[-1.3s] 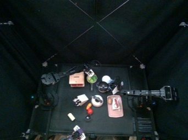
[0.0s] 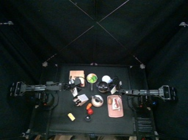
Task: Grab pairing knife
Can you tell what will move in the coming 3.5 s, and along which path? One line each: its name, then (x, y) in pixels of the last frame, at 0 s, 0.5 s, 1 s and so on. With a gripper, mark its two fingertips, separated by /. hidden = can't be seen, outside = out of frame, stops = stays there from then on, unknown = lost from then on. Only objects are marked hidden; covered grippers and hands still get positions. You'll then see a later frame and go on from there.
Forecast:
left gripper: (75, 95)/(72, 79) (74, 102)/(70, 86) (73, 108)/(68, 93) (73, 113)/(66, 98) (72, 115)/(64, 101) (71, 116)/(64, 102) (72, 115)/(65, 101) (72, 115)/(65, 101)
right gripper: (112, 93)/(110, 84) (111, 93)/(109, 84) (110, 93)/(108, 85) (109, 94)/(108, 85) stops

